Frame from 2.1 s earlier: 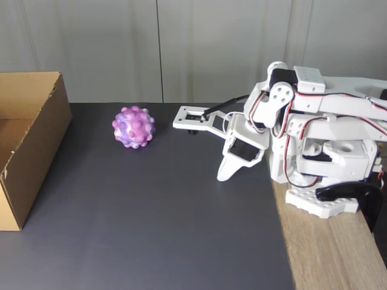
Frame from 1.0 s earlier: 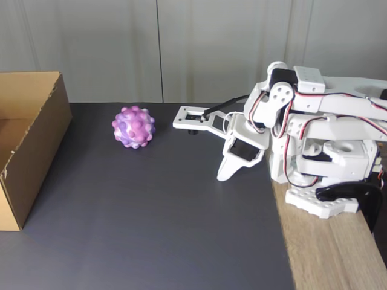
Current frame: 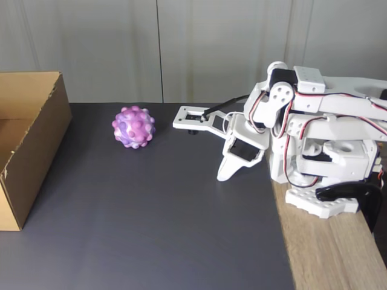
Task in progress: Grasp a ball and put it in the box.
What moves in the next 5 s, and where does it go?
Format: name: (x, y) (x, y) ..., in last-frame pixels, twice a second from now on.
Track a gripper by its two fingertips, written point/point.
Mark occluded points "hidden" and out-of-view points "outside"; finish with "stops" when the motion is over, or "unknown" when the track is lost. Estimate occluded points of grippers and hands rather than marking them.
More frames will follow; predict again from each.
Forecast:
gripper: (150, 96)/(149, 98) (150, 96)/(149, 98) (150, 96)/(149, 98) (150, 94)/(150, 94) (150, 59)/(150, 59) (128, 4)/(128, 4) outside outside (98, 1)/(68, 13) (104, 22)/(69, 34) (99, 38)/(68, 49)

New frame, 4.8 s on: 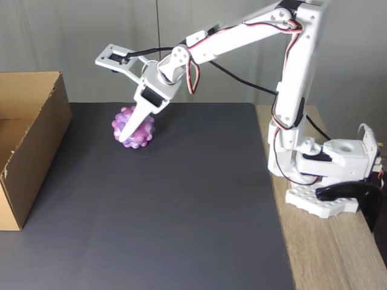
pink and purple bumpy ball: (133, 127) (130, 126) (121, 111) (107, 86) (93, 60) (30, 31) (15, 62) (11, 107) (4, 139) (1, 148) (1, 149)
gripper: (102, 31)/(68, 45) (95, 42)/(74, 48) (91, 38)/(80, 42) (91, 2)/(83, 4) outside outside outside outside outside outside outside

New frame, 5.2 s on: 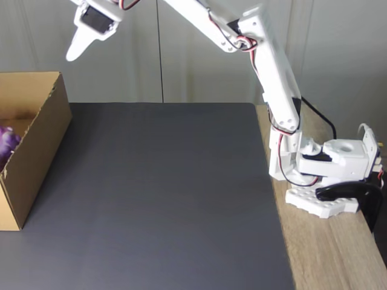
gripper: outside outside outside outside/(106, 4) (124, 15)/(120, 21) (141, 40)/(138, 49) (142, 60)/(141, 62) (141, 95)/(141, 96) (145, 109)/(145, 109) stops

